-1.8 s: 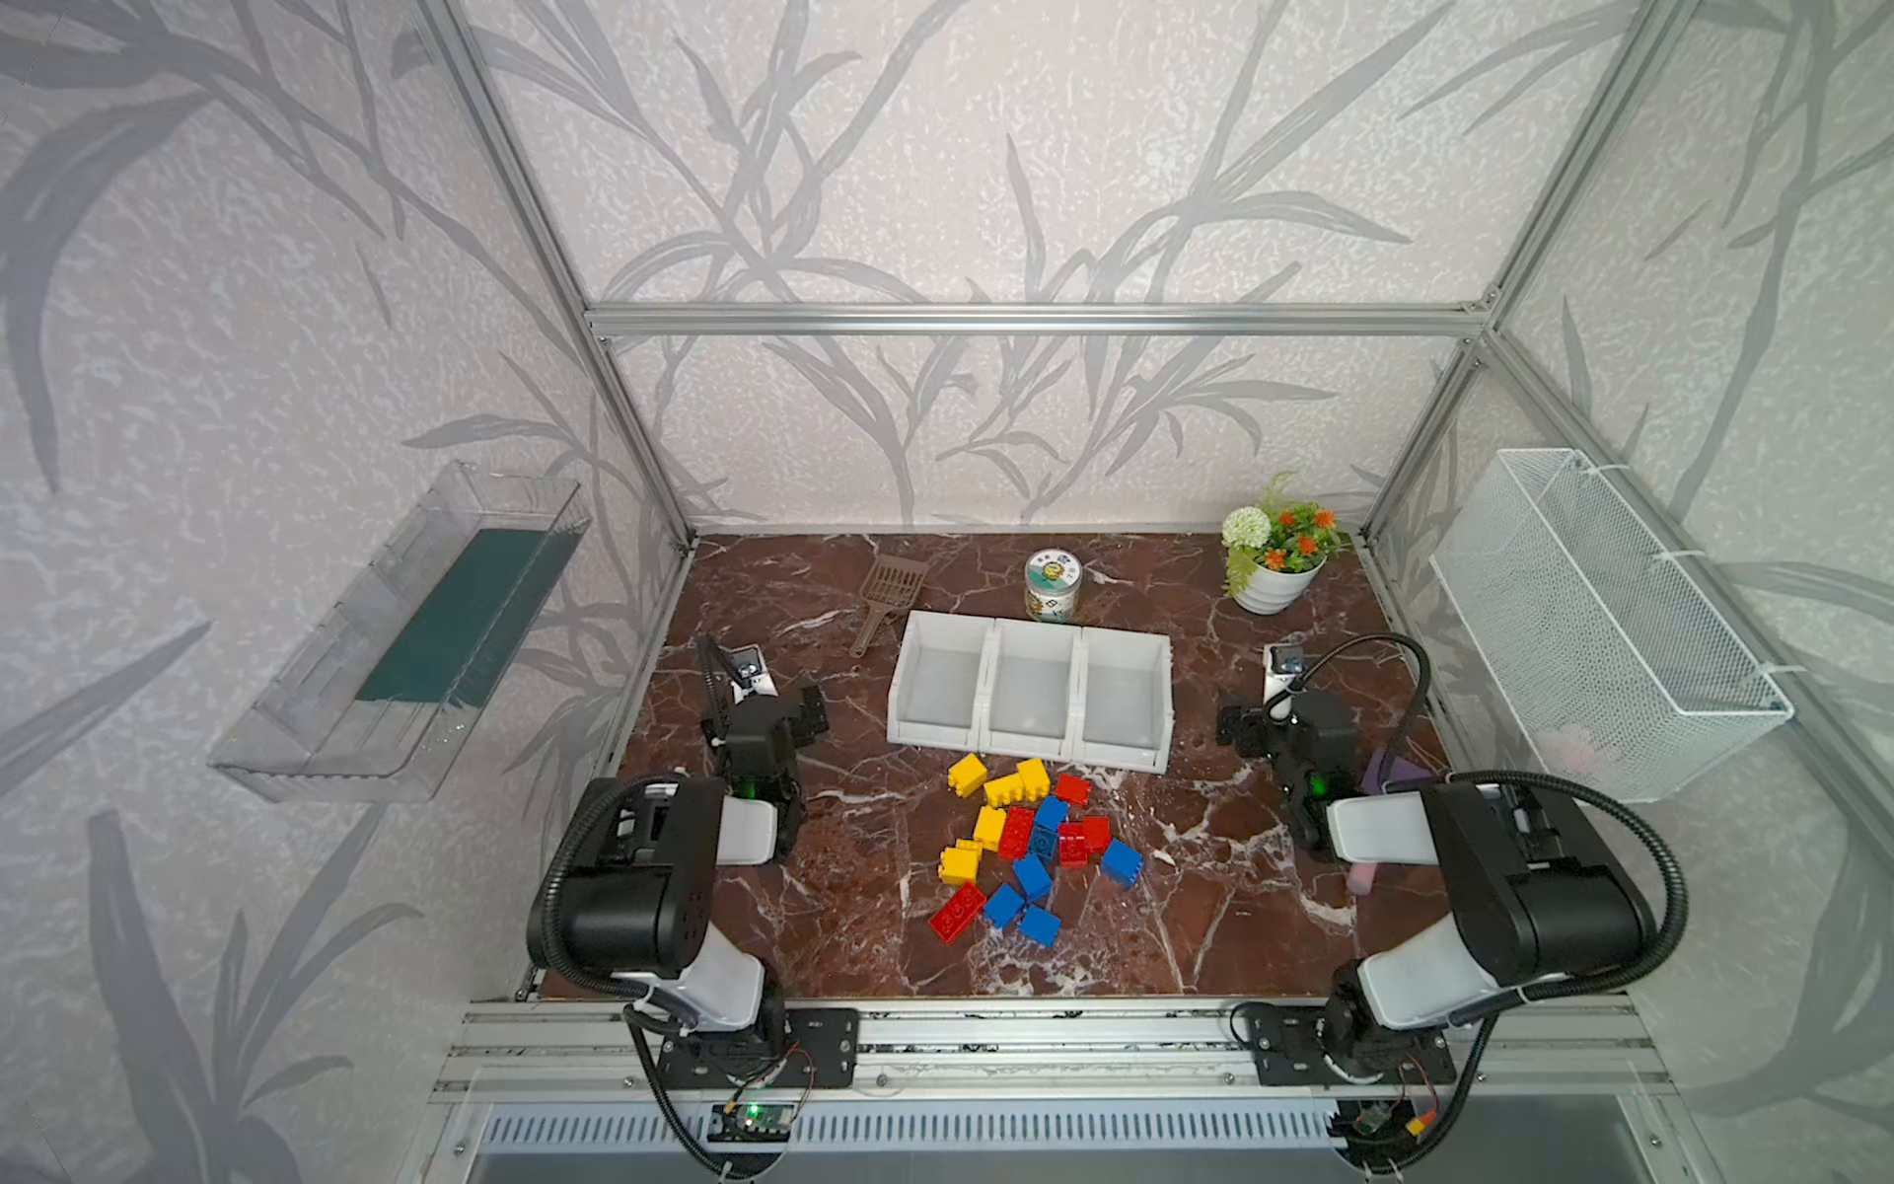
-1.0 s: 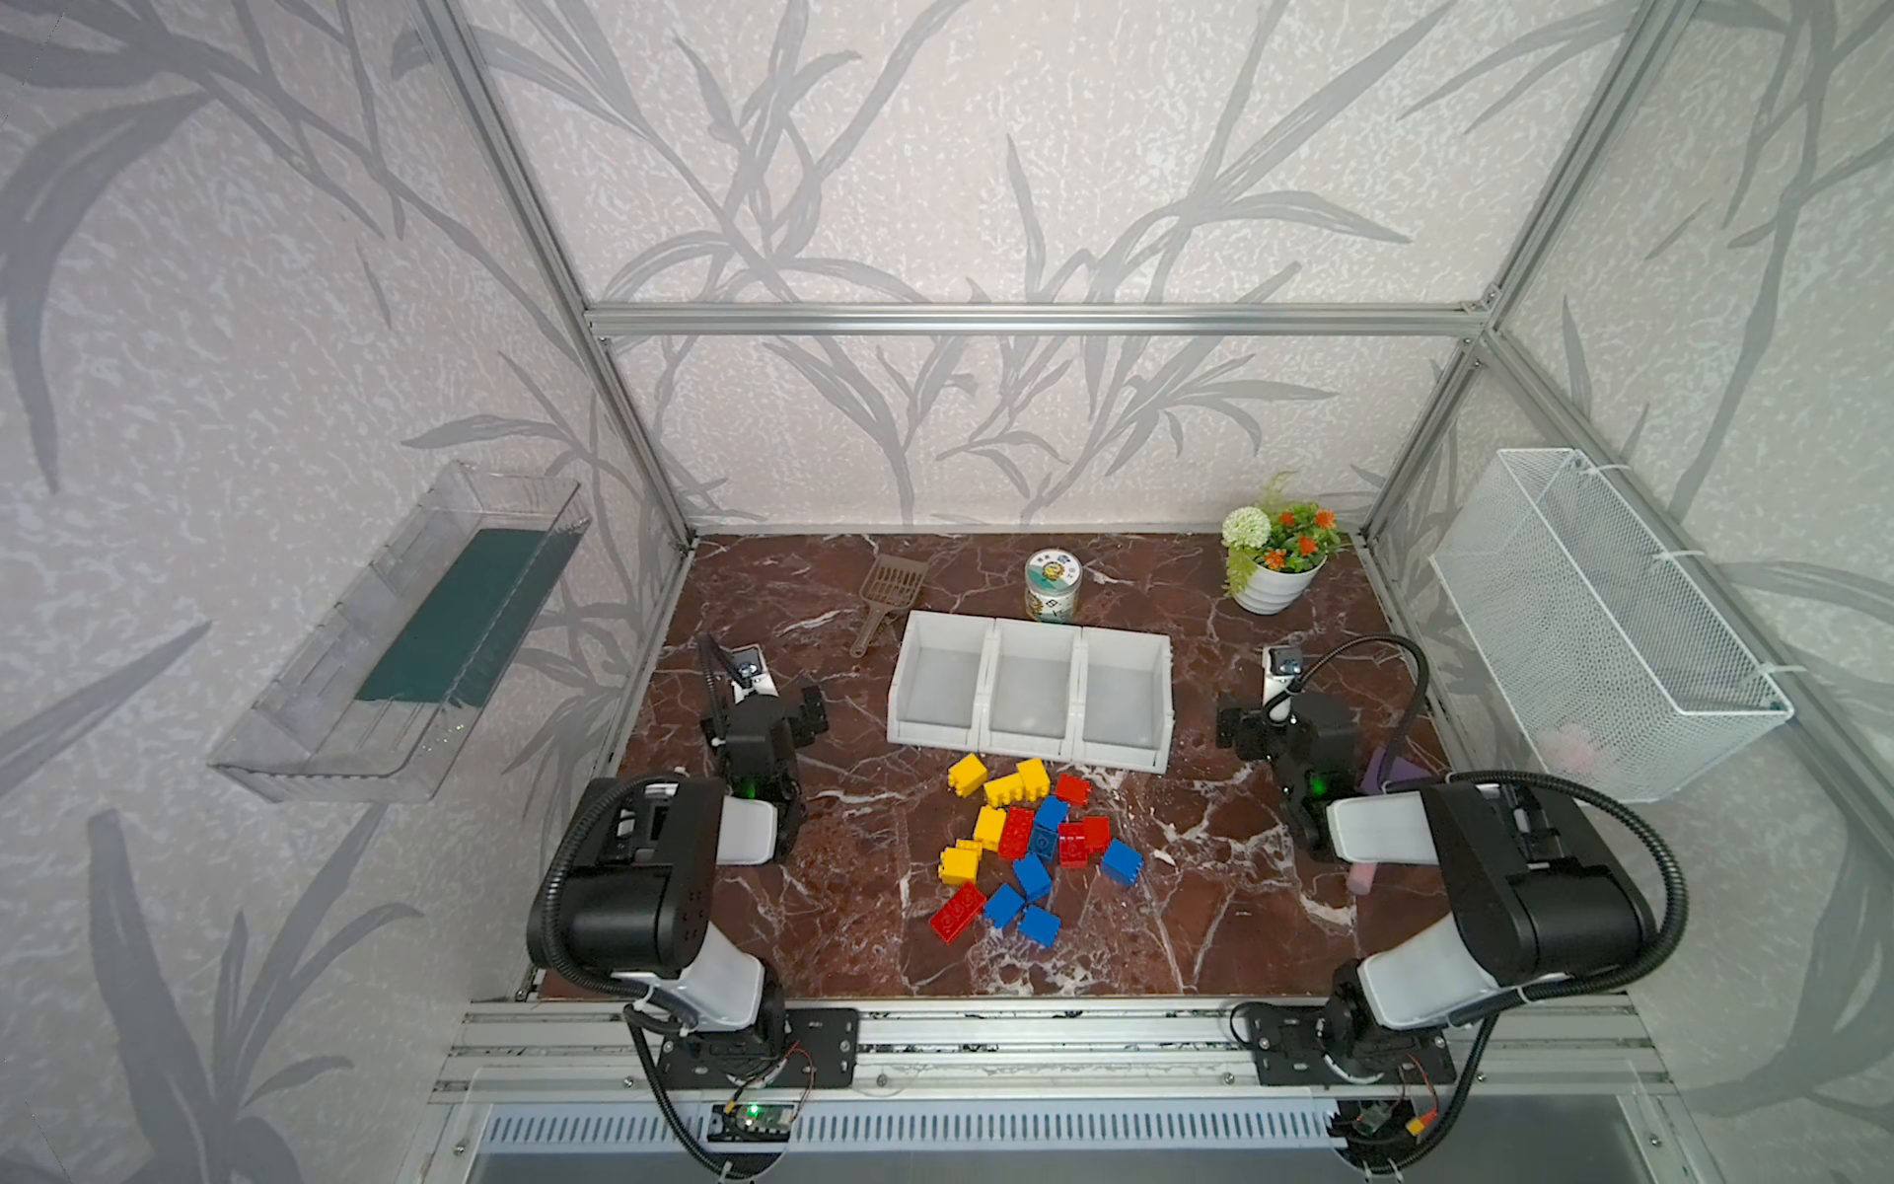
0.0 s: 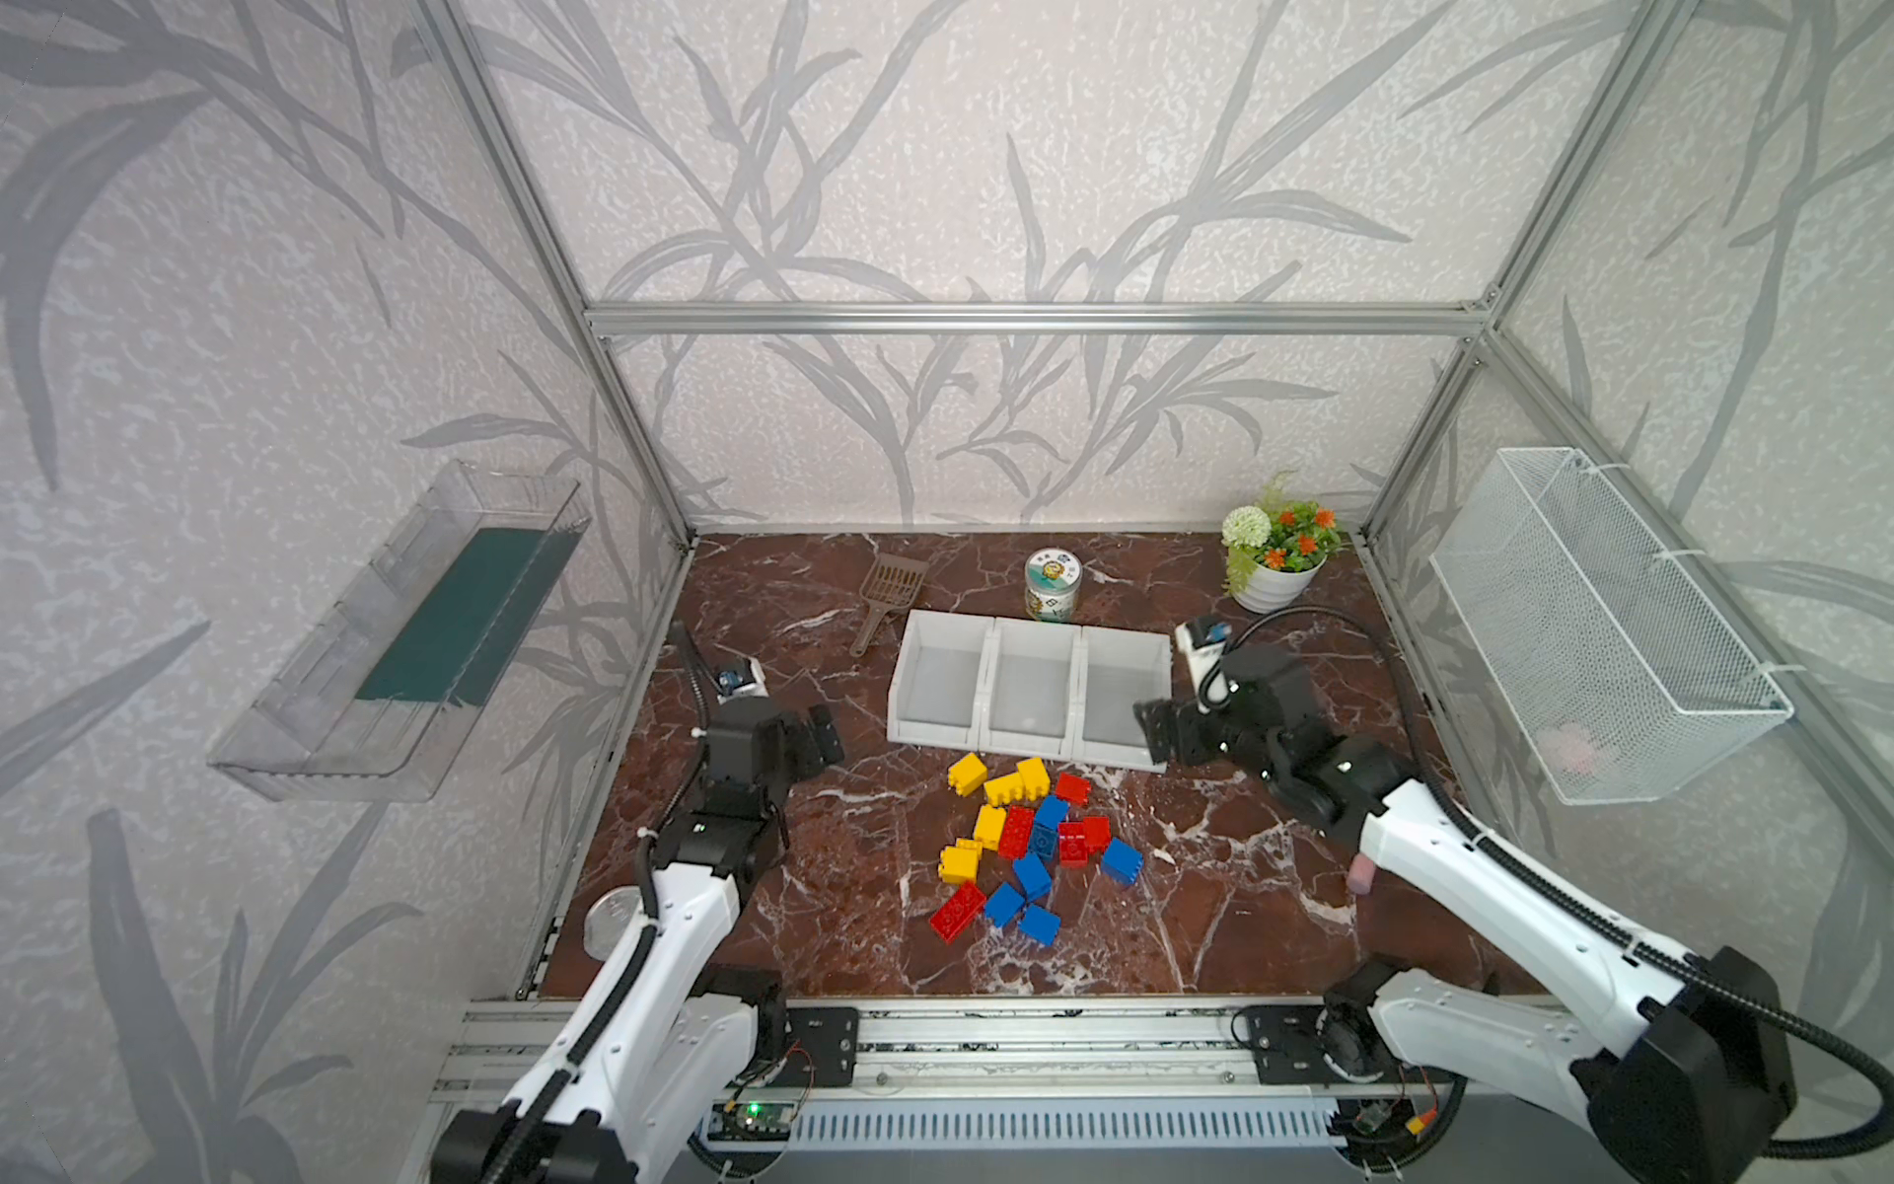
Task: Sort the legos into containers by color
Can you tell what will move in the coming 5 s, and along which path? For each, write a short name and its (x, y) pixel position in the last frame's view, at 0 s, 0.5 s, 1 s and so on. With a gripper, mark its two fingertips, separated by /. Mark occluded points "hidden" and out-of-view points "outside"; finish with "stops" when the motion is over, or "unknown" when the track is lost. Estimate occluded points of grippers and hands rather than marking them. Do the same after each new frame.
yellow lego brick: (1033, 778) (1033, 778) hidden hidden hidden hidden hidden hidden hidden (1127, 725) (1131, 711)
robot's left gripper: (753, 733)/(825, 709) (797, 776)/(861, 754) (808, 782)/(871, 760) (818, 786)/(880, 766) (824, 790)/(887, 771) (826, 792)/(888, 773) (826, 793)/(888, 774) (825, 795)/(887, 776) (825, 795)/(888, 776) (831, 796)/(893, 778) (838, 801)/(901, 785)
robot's right gripper: (1138, 709)/(1202, 692) (1080, 820)/(1132, 799) (1011, 774)/(1047, 762) (1018, 772)/(1046, 765) (1017, 770)/(1042, 764) (1033, 776)/(1058, 771) (1037, 786)/(1063, 780) (1044, 791)/(1065, 785) (1092, 725)/(1115, 720) (1105, 711)/(1140, 707) (1118, 710)/(1164, 706)

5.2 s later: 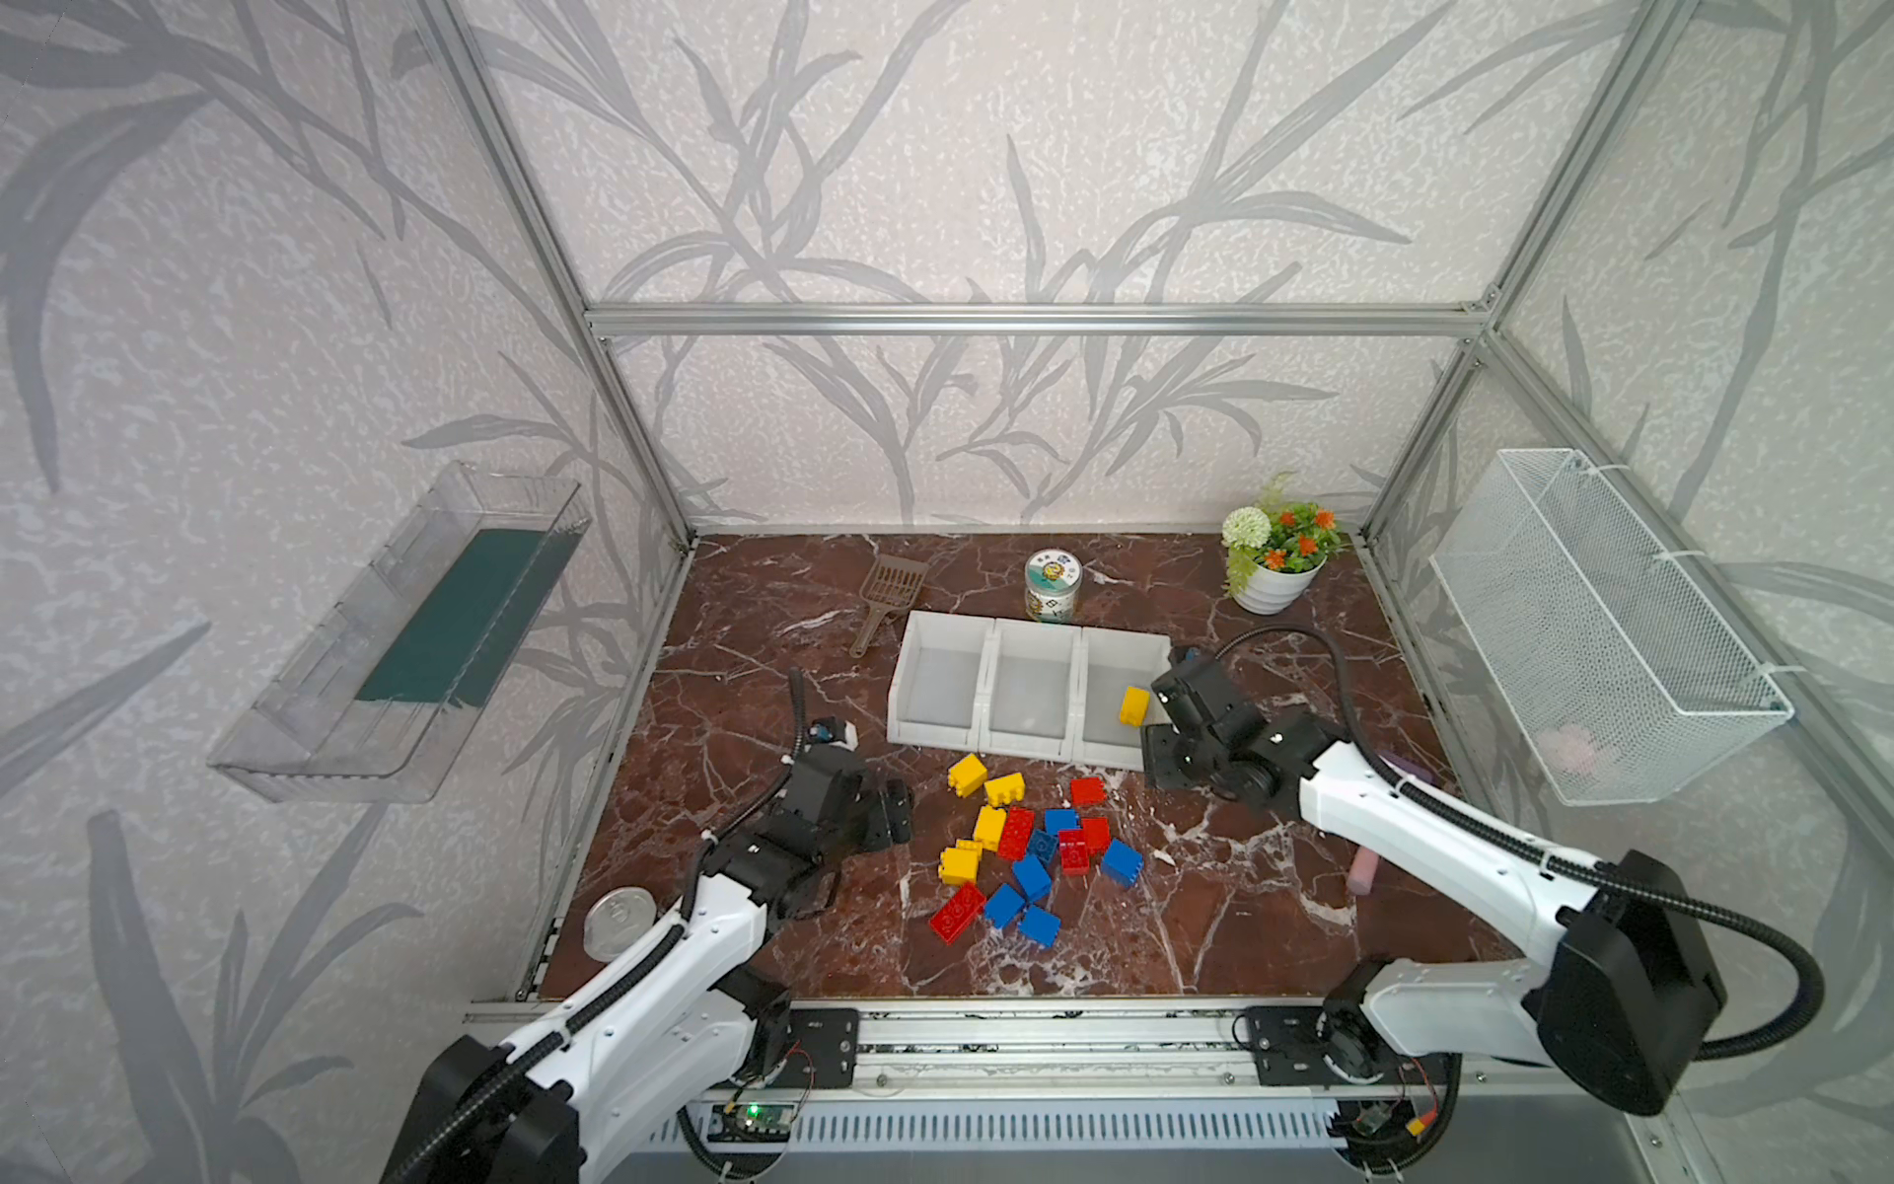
red lego brick: (956, 912) hidden hidden hidden hidden hidden (1021, 740) hidden (1021, 710) stops
robot's left gripper: (851, 807)/(913, 796) (919, 824)/(976, 835) (945, 875)/(992, 897) (941, 895)/(983, 915) (954, 911)/(975, 922) (991, 856)/(1012, 868) (1016, 714)/(1036, 722) (1017, 680)/(1051, 693) (1003, 698)/(1043, 713) (998, 813)/(1039, 837) (1010, 861)/(1052, 889)
robot's right gripper: (1146, 750)/(1193, 747) (1161, 774)/(1207, 774) (1161, 780)/(1208, 781) (1161, 783)/(1206, 785) (1162, 784)/(1207, 786) (1166, 778)/(1209, 781) (1176, 775)/(1219, 778) (1188, 785)/(1231, 789) (1188, 791)/(1233, 795) stops

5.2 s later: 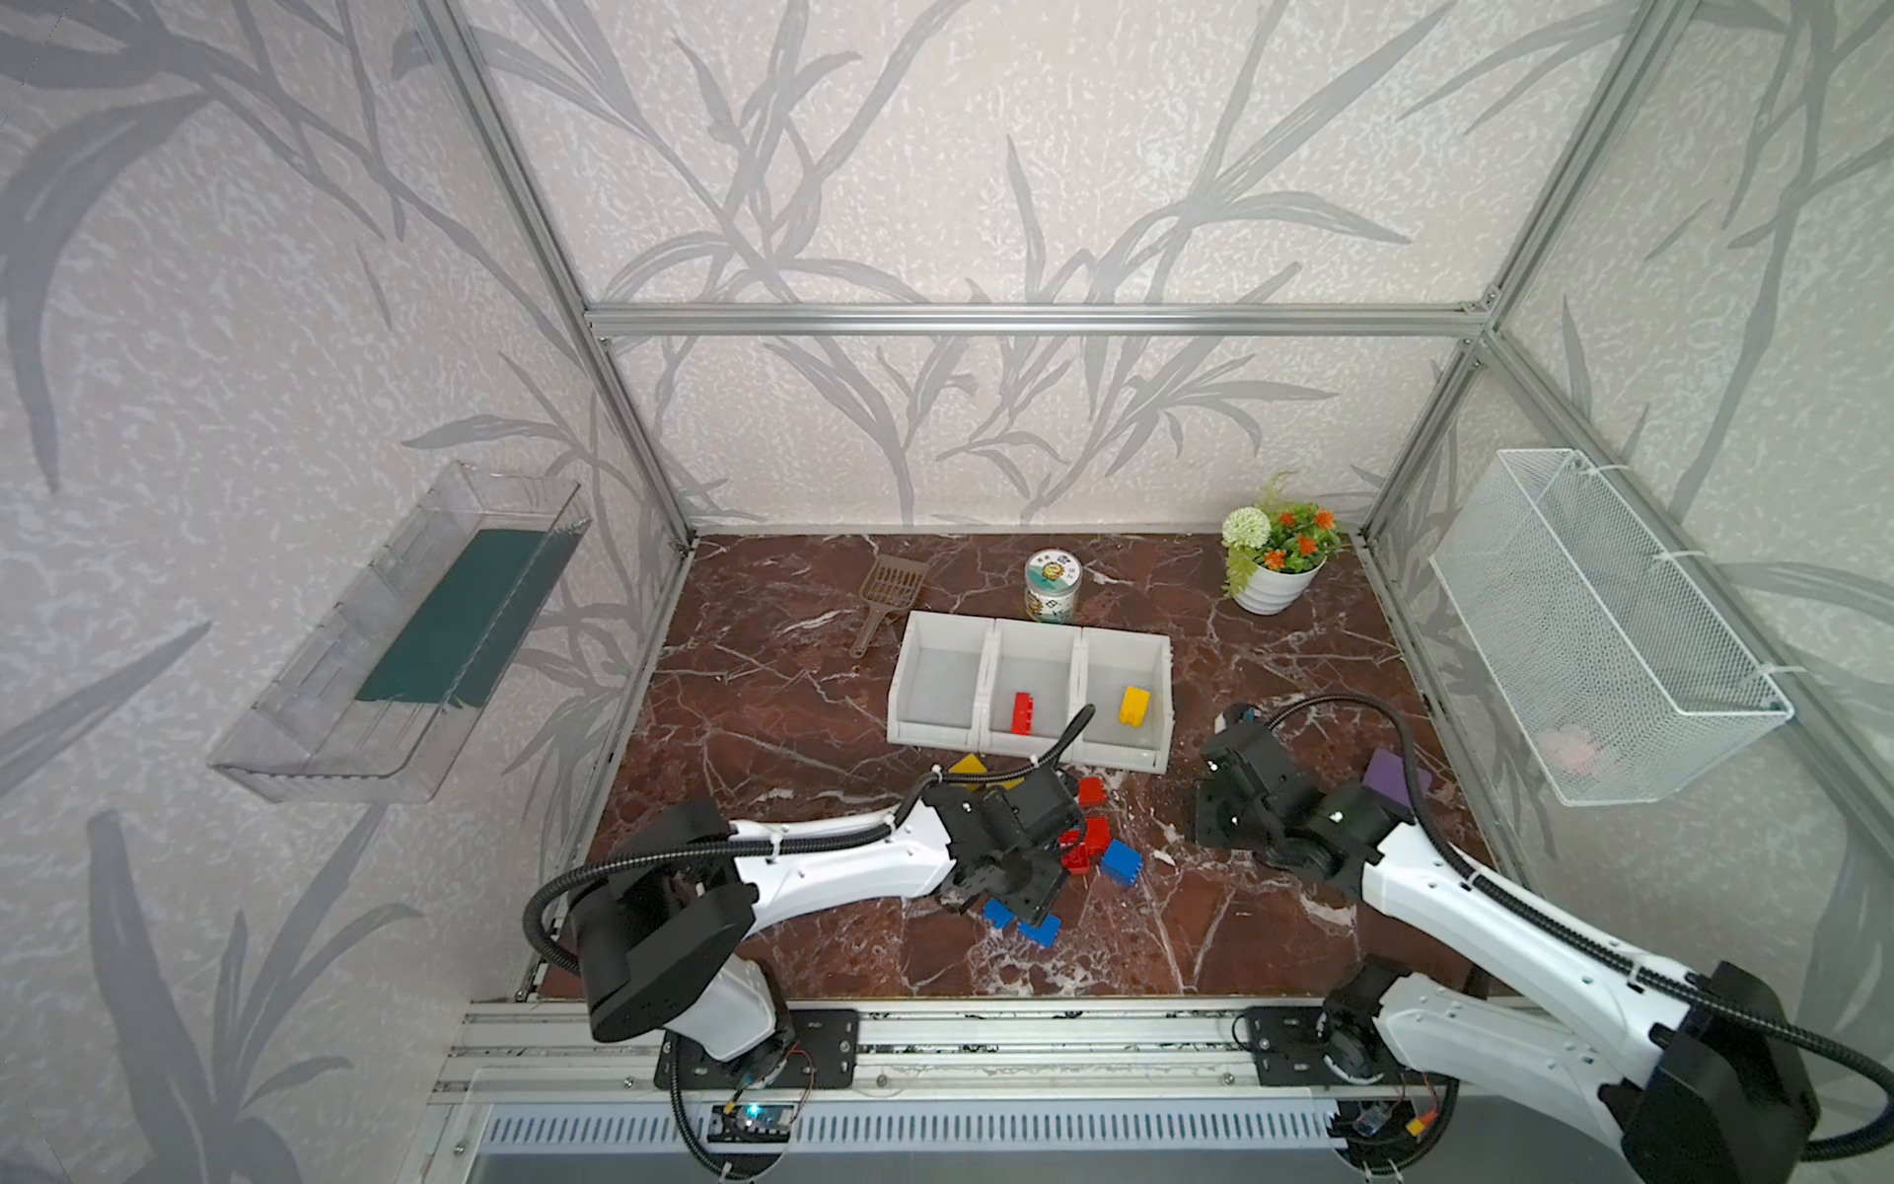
robot's left gripper: (1015, 866)/(1056, 897) (1030, 872)/(1060, 898) (1040, 870)/(1063, 892) (980, 705)/(1008, 717) (931, 683)/(966, 691) (911, 691)/(953, 698) (876, 753)/(922, 752) (883, 761)/(928, 758) (881, 764)/(926, 760) (881, 765)/(925, 761) (868, 776)/(913, 769)
robot's right gripper: (1184, 803)/(1227, 807) (1185, 805)/(1228, 810) (1186, 807)/(1228, 811) (1189, 803)/(1232, 807) (1196, 807)/(1239, 811) (1196, 809)/(1240, 812) (1140, 850)/(1180, 836) (1110, 867)/(1146, 846) (1113, 867)/(1139, 853) (1117, 853)/(1137, 841) (1022, 728)/(1041, 715)

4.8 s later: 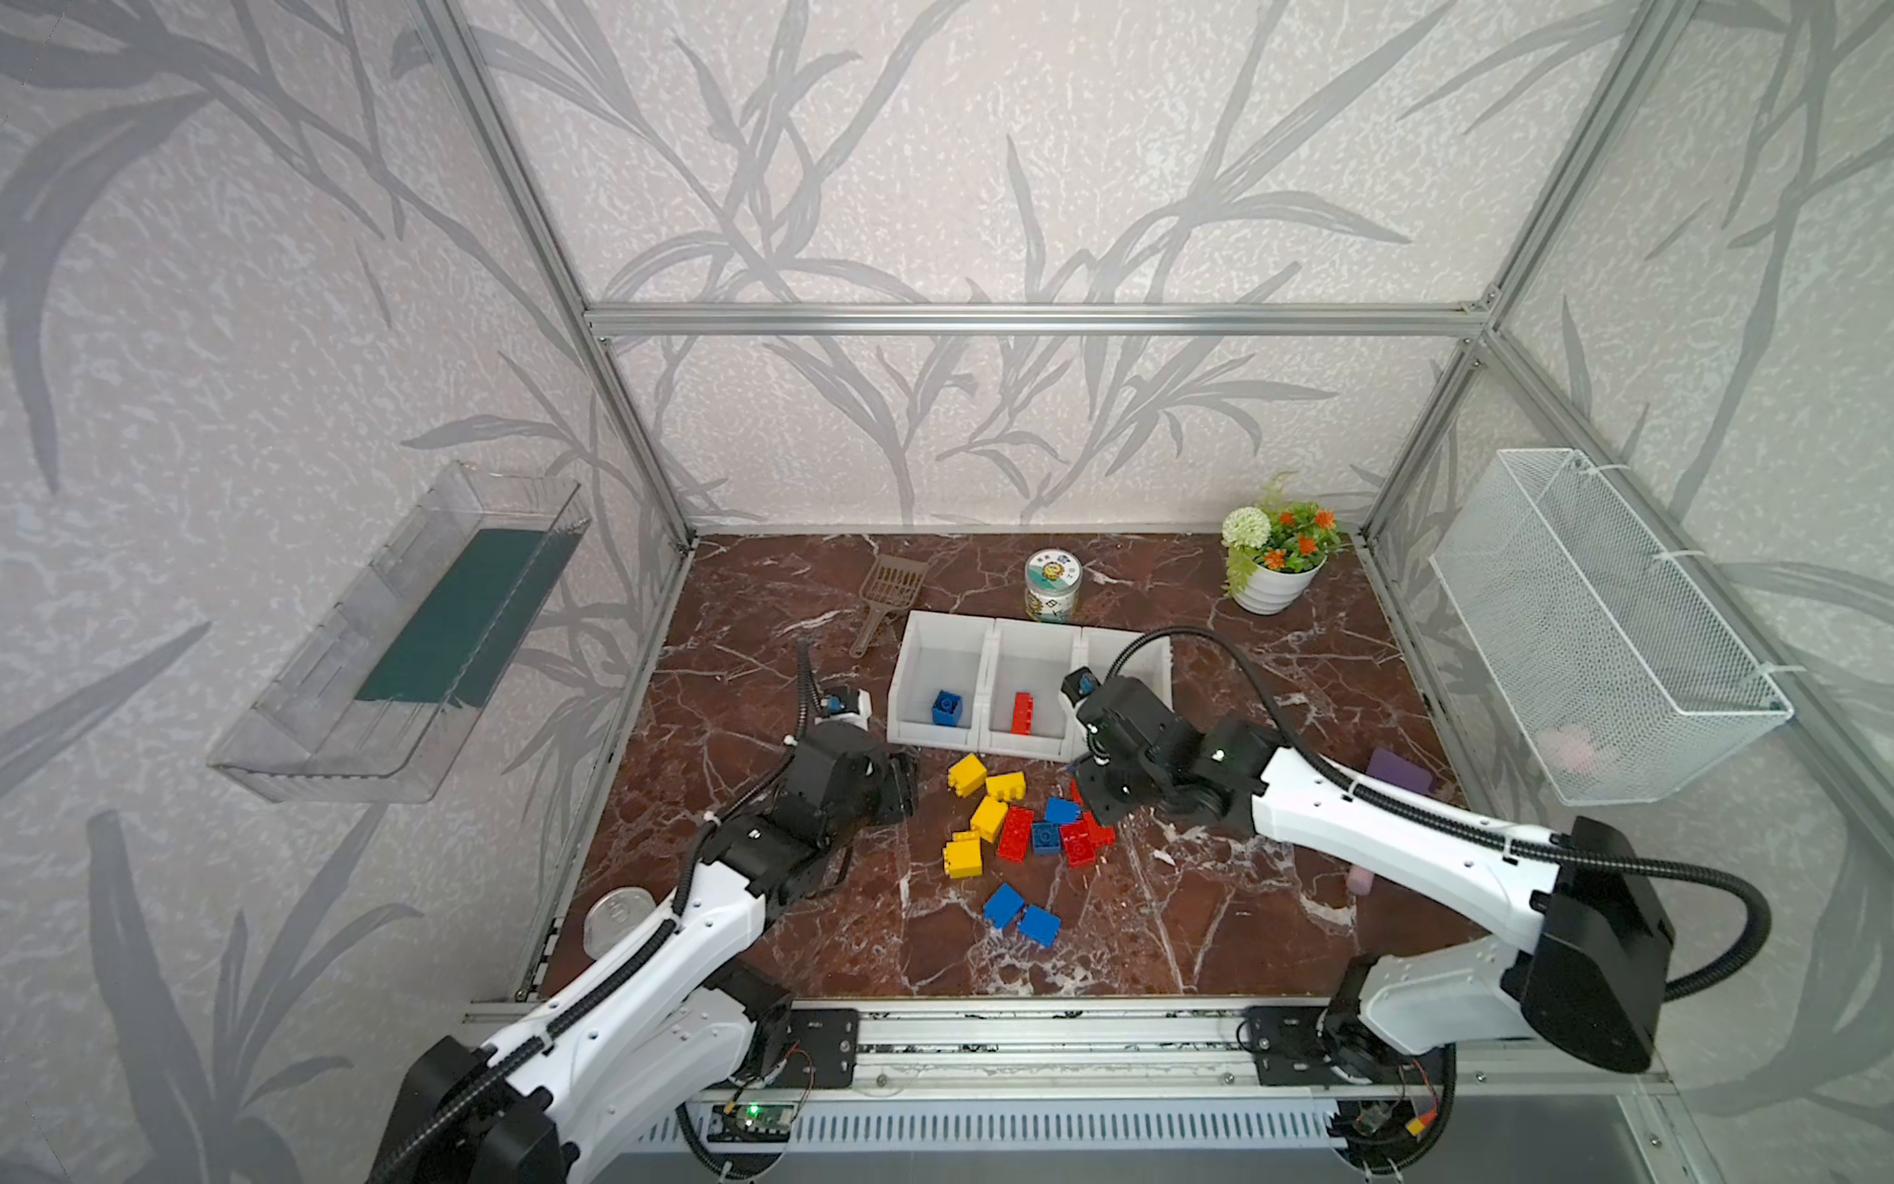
robot's left gripper: (875, 768)/(919, 762) (863, 787)/(906, 779) (858, 794)/(902, 785) (861, 798)/(904, 789) (884, 812)/(928, 809) (955, 801)/(997, 811) (975, 807)/(1011, 820) (988, 811)/(1007, 819) (1010, 771)/(1029, 780) (1101, 698)/(1119, 708) (1121, 700)/(1145, 713)
robot's right gripper: (1076, 779)/(1097, 767) (958, 681)/(976, 668) (942, 673)/(967, 657) (948, 677)/(979, 656) (1080, 731)/(1118, 714) (1144, 789)/(1185, 781) (1144, 788)/(1185, 781) (1144, 787)/(1186, 781) (1170, 776)/(1213, 773) (1209, 798)/(1252, 798) (1214, 806)/(1257, 805)

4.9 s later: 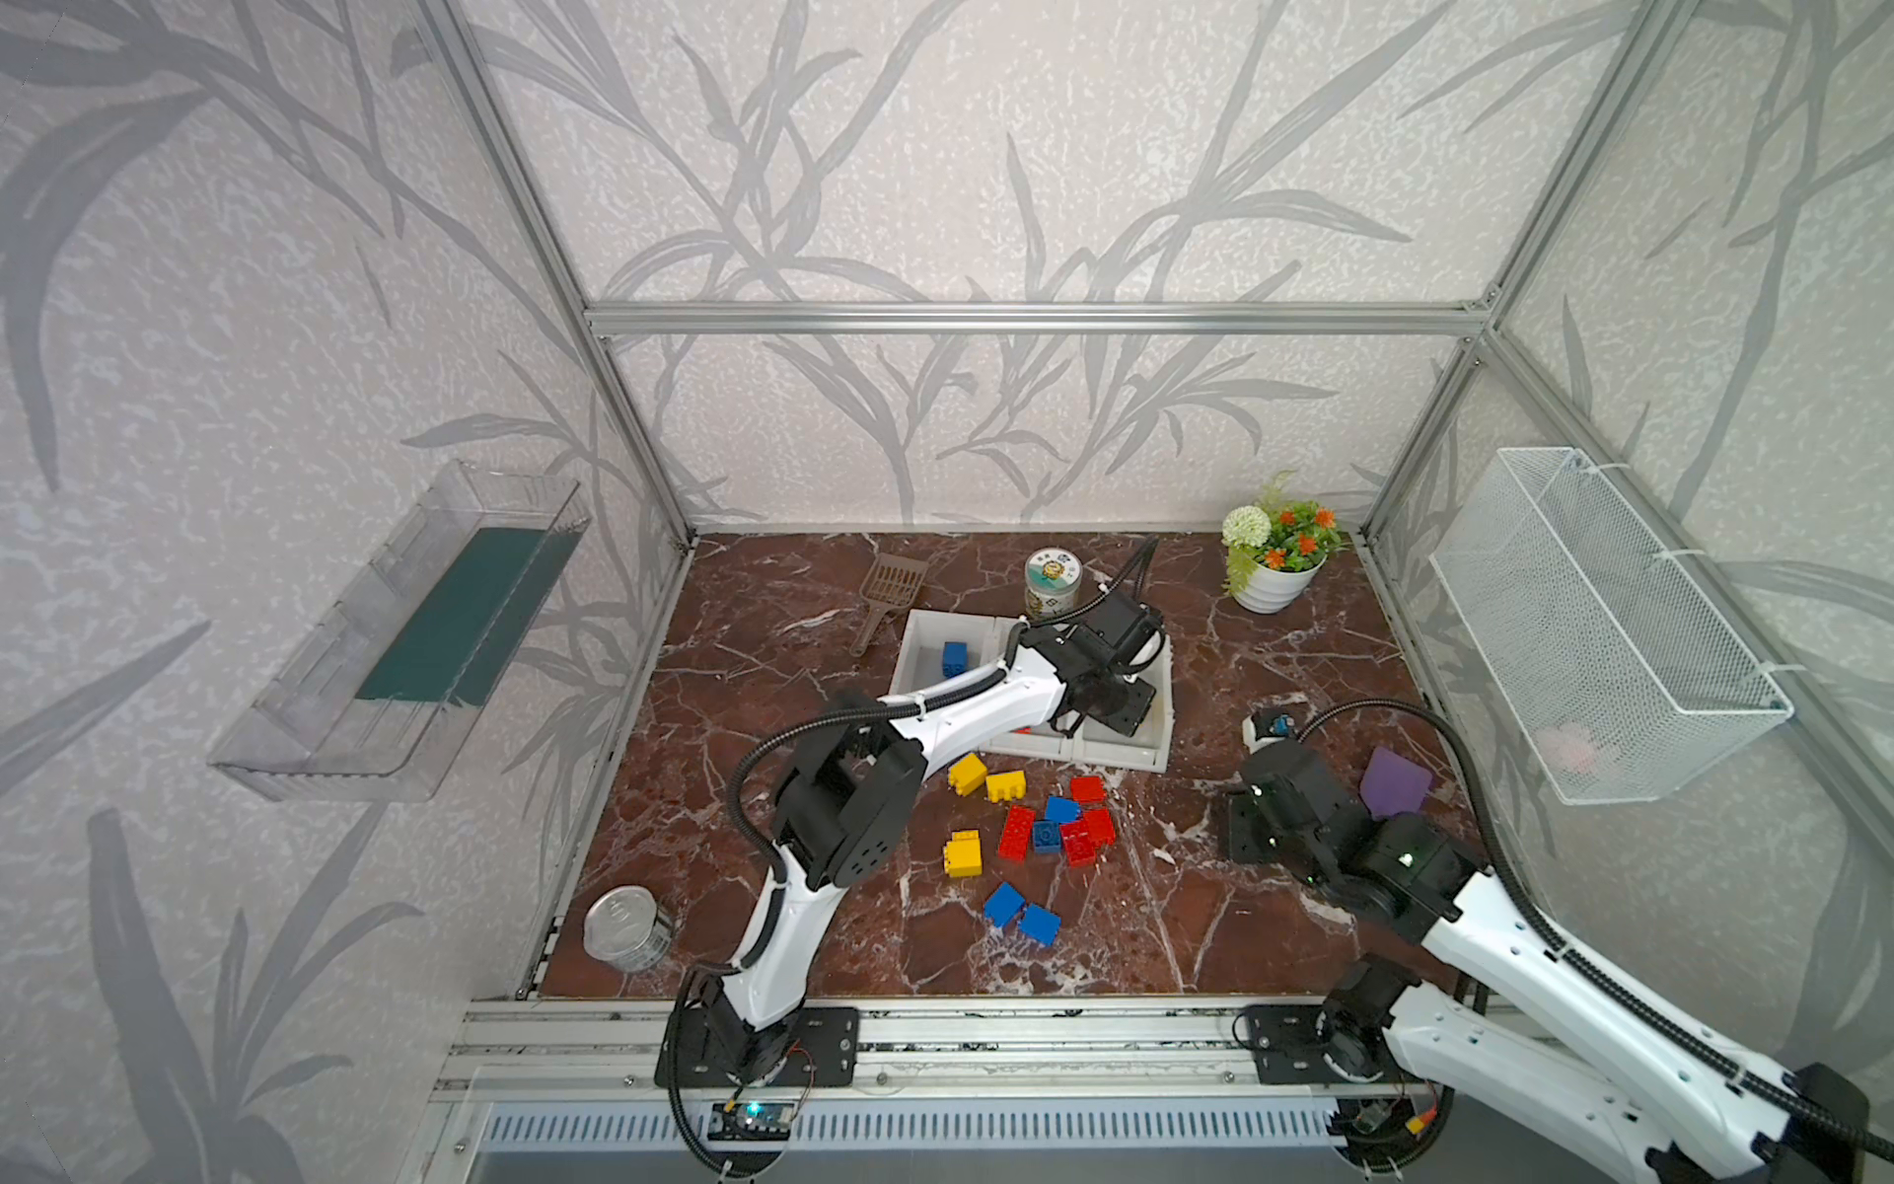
robot's left gripper: (1123, 701)/(1142, 711) (1114, 698)/(1147, 716) (1026, 686)/(1066, 701) (909, 737)/(954, 741) (888, 759)/(935, 760) (885, 766)/(932, 766) stops
robot's right gripper: (1213, 805)/(1256, 805) (1218, 810)/(1262, 809) (1195, 819)/(1237, 817) (1118, 843)/(1155, 833) (1073, 854)/(1104, 842) (1069, 858)/(1096, 848) (1072, 863)/(1096, 855) (1074, 853)/(1096, 846) (1037, 746)/(1059, 738) (1020, 715)/(1040, 706) (1018, 715)/(1052, 701)

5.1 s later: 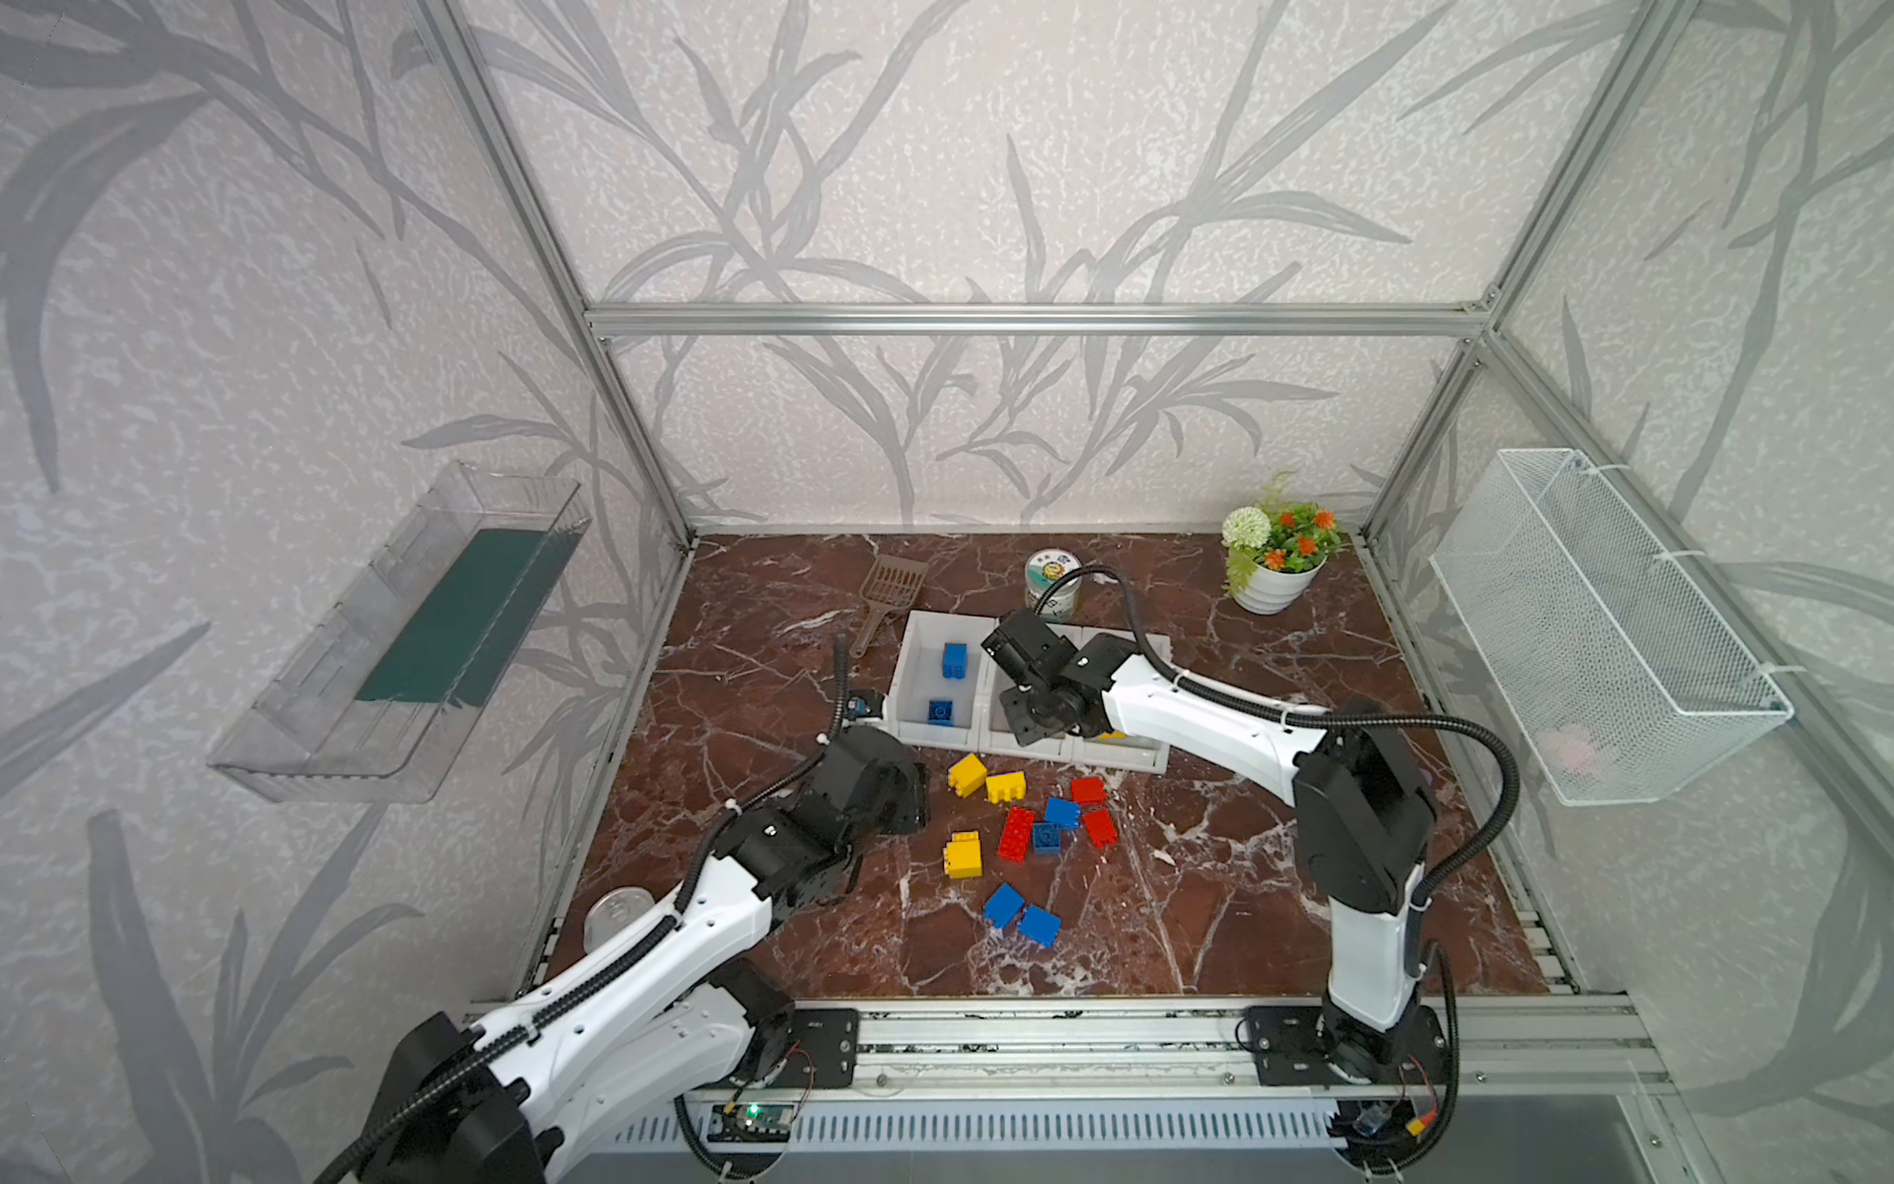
robot's left gripper: (883, 773)/(929, 773) (915, 791)/(959, 797) (986, 804)/(1029, 820) (1037, 829)/(1078, 848) (1053, 837)/(1091, 856) (1067, 848)/(1095, 865) (1080, 863)/(1087, 868) (1084, 861)/(1085, 861) (1077, 760)/(1077, 761) (1034, 662)/(1034, 662) (1002, 647)/(1003, 647)
robot's right gripper: (1019, 714)/(1053, 700) (1084, 738)/(1121, 727) (1144, 777)/(1184, 772) (1177, 793)/(1219, 791) (1192, 803)/(1233, 804) (1193, 806)/(1234, 807) stops

